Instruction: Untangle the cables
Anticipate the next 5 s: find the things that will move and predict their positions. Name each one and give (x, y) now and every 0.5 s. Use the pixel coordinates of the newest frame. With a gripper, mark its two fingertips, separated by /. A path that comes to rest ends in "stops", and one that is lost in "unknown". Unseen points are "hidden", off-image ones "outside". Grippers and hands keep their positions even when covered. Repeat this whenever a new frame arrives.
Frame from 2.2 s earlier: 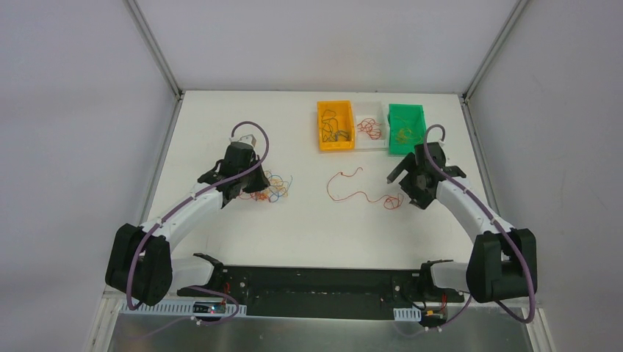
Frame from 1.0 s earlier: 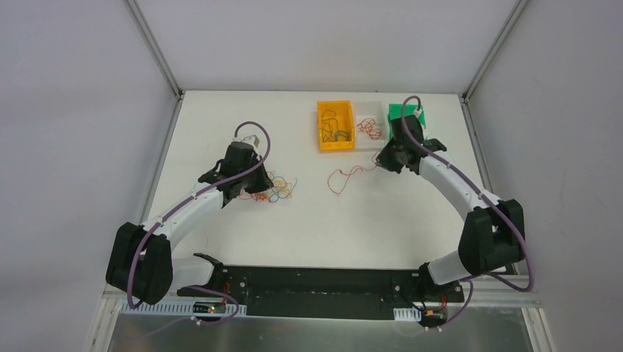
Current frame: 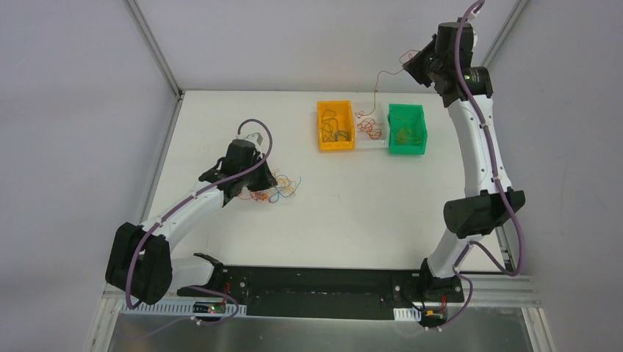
red cable: (389, 80) (378, 108) (368, 115) (367, 124) (369, 130) (366, 150) stops
red cable: (257, 193) (258, 193) (258, 193) (258, 193) (258, 193) (258, 193) (258, 193) (263, 197) (301, 203) (314, 206) (313, 202)
blue cable: (279, 192) (280, 192) (280, 192) (280, 192) (280, 192) (281, 192) (282, 192) (291, 196) (325, 209) (336, 213) (338, 208)
yellow cable: (284, 186) (286, 186) (286, 186) (286, 186) (287, 186) (288, 186) (290, 187) (303, 192) (335, 209) (343, 214) (349, 207)
yellow cable: (276, 185) (278, 185) (278, 185) (278, 185) (278, 185) (279, 185) (281, 186) (292, 191) (327, 206) (337, 211) (340, 205)
white bin: (371, 125) (371, 125) (371, 125) (371, 126) (371, 126) (368, 144) stops
robot's left gripper: (276, 182)/(277, 182) (278, 183)/(278, 183) (278, 183)/(278, 183) (278, 183)/(278, 183) (278, 183)/(278, 183) (279, 183)/(279, 183) (280, 184)/(280, 184) (287, 187)/(287, 187) (313, 189)/(328, 192) (295, 192)/(314, 196) (299, 187)/(317, 192)
robot's right gripper: (407, 66)/(407, 66) (403, 90)/(403, 90) (389, 101)/(389, 101) (368, 120)/(368, 120) (372, 138)/(372, 138) (368, 157)/(368, 157) (359, 142)/(375, 145) (354, 144)/(381, 148) (359, 165)/(385, 169) (345, 193)/(365, 194) (341, 201)/(355, 202)

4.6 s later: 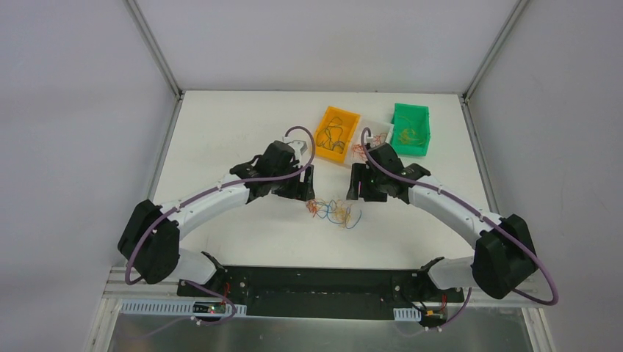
red cable: (314, 206) (313, 200) (311, 194) (298, 186) (277, 177) (273, 179) (273, 189) (269, 188) (266, 175) (269, 171) (270, 168)
blue cable: (336, 213) (339, 206) (342, 199) (358, 195) (383, 198) (389, 200) (392, 200) (392, 200) (383, 201) stops
yellow cable: (343, 214) (351, 205) (359, 196) (379, 192) (406, 194) (413, 192) (418, 195) (416, 194) (396, 193) (396, 193) hidden
yellow cable: (337, 211) (341, 203) (346, 195) (352, 187) (359, 182) (360, 184) (361, 193) (358, 193) (345, 190) stops
robot's left gripper: (295, 191)/(314, 195) (301, 192)/(319, 197) (312, 199)/(312, 199) (264, 185)/(264, 185) (237, 180)/(238, 179) (221, 181)/(221, 181) (202, 188)/(203, 188) (198, 189)/(198, 189) (237, 173)/(237, 173) (245, 168)/(245, 168) (246, 163)/(246, 163)
robot's right gripper: (348, 197)/(364, 198) (339, 203)/(352, 204) (348, 199)/(348, 199) (407, 172)/(407, 172) (424, 178)/(424, 178) (439, 189)/(439, 189) (444, 194)/(444, 194) (434, 189)/(434, 189) (398, 178)/(411, 191) (357, 183)/(375, 187) (327, 192)/(344, 189)

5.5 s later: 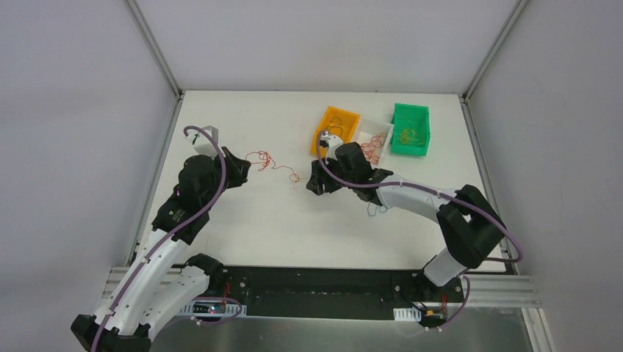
red cable: (271, 164) (240, 168) (186, 175) (240, 172) (282, 169) (288, 191) (287, 197) (289, 196) (290, 189) (310, 175) (338, 158)
yellow cable: (340, 186) (350, 186) (368, 186) (374, 186) (373, 186) (373, 186) (373, 186) (373, 186) (369, 184) stops
robot's left gripper: (248, 161)/(248, 161) (234, 161)/(234, 161) (204, 165)/(204, 165) (243, 158)/(243, 158) (271, 164)/(271, 164) (271, 172)/(299, 170) (276, 191)/(302, 195) (280, 204)/(288, 205) (288, 194)/(288, 195) (307, 171)/(307, 171) (340, 149)/(341, 149)
robot's right gripper: (307, 186)/(319, 181) (326, 184)/(326, 184) (376, 185)/(376, 185) (377, 187)/(377, 187) (377, 189)/(377, 189) (376, 189)/(376, 189) (375, 188)/(376, 188) (376, 189)/(376, 190) (379, 188)/(380, 189) (379, 180)/(395, 193) (388, 178)/(403, 192)

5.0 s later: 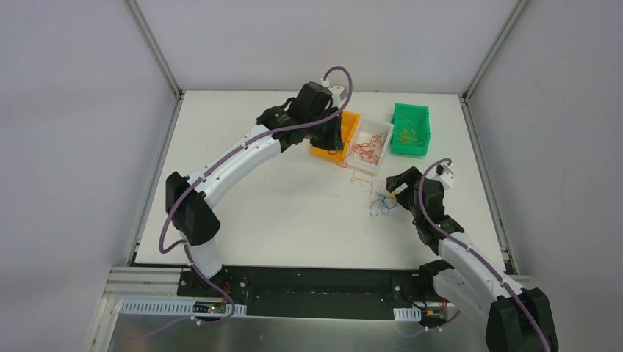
red cable: (340, 157) (363, 141) (358, 149) stops
blue cable: (383, 204) (383, 204) (383, 204) (383, 204) (380, 204) (368, 203) (347, 210) stops
yellow cable: (392, 193) (392, 193) (392, 193) (390, 193) (386, 193) (367, 191) (348, 193) stops
yellow cable: (365, 184) (365, 184) (362, 188) (354, 193) (352, 193) (341, 190) (320, 186) (320, 186) (322, 188) (319, 189) (315, 191)
robot's left gripper: (343, 147)/(343, 147) (369, 131)/(369, 131) (358, 141)/(370, 144) (347, 141)/(371, 149) (292, 170)/(318, 181) (274, 180)/(301, 190) (273, 184)/(299, 194) (281, 186)/(307, 197) (291, 189)/(314, 199) (301, 179)/(322, 190) (317, 175)/(337, 186)
robot's right gripper: (389, 178)/(404, 192) (397, 179)/(412, 194) (399, 178)/(413, 193) (401, 183)/(414, 195) (392, 192)/(404, 202) (369, 191)/(382, 200) (349, 192)/(364, 198) (368, 186)/(383, 193) (356, 195)/(369, 200) (352, 190)/(363, 196) (358, 185)/(372, 190)

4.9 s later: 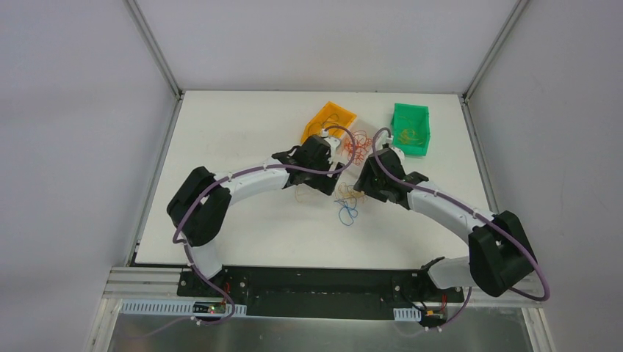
blue cable: (347, 209) (347, 209) (346, 209) (346, 209) (346, 209) (323, 204) (304, 202) (310, 199) (327, 189) (345, 179) (372, 183)
yellow cable: (351, 193) (352, 193) (350, 193) (348, 193) (348, 193) (315, 192) (298, 189) (300, 188) (306, 186) (311, 185) (320, 185)
yellow cable: (315, 191) (315, 191) (328, 191) (328, 190) (326, 190) (293, 183) (277, 183) (278, 182) (281, 180) (280, 177) (264, 171)
robot's left gripper: (313, 177)/(334, 188) (324, 184)/(335, 189) (323, 185)/(323, 185) (320, 183)/(320, 183) (317, 181)/(317, 181) (275, 171)/(275, 171) (274, 173)/(274, 173) (277, 174)/(277, 174) (277, 172)/(277, 172) (260, 166)/(260, 166) (227, 164)/(228, 164)
robot's right gripper: (356, 186)/(370, 192) (362, 180)/(375, 185) (351, 184)/(362, 185) (347, 181)/(355, 181) (354, 182)/(354, 182) (409, 183)/(409, 183) (383, 186)/(387, 189) (325, 192)/(337, 192) (308, 206)/(313, 204) (374, 181)/(374, 181) (407, 187)/(407, 187)

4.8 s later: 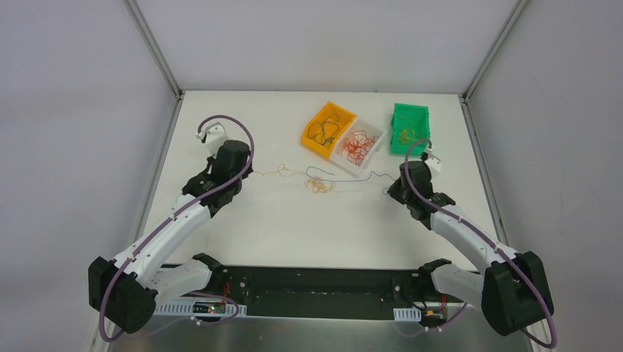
blue cable: (352, 179) (410, 192) (402, 190) (397, 191) (399, 196) (400, 201) (393, 198) (365, 193) (319, 189) (311, 197) (303, 205)
yellow cable: (272, 172) (247, 168) (273, 162) (292, 160) (298, 163) (302, 165) (291, 178) (283, 186) (282, 184) (289, 180) (295, 176)
robot's left gripper: (237, 162)/(237, 162) (220, 168)/(220, 168) (262, 158)/(262, 158) (297, 138)/(297, 138) (320, 132)/(320, 132) (301, 146)/(301, 146) (274, 162)/(274, 162) (270, 164)/(270, 164) (264, 163)/(264, 163) (287, 165)/(287, 165) (308, 166)/(309, 166)
robot's right gripper: (393, 187)/(393, 187) (414, 188)/(414, 188) (399, 186)/(399, 186) (402, 184)/(413, 194) (400, 174)/(421, 193) (395, 192)/(416, 209) (398, 195)/(398, 195) (361, 177)/(361, 177) (299, 171)/(321, 178) (317, 181)/(338, 181) (311, 190)/(327, 186)

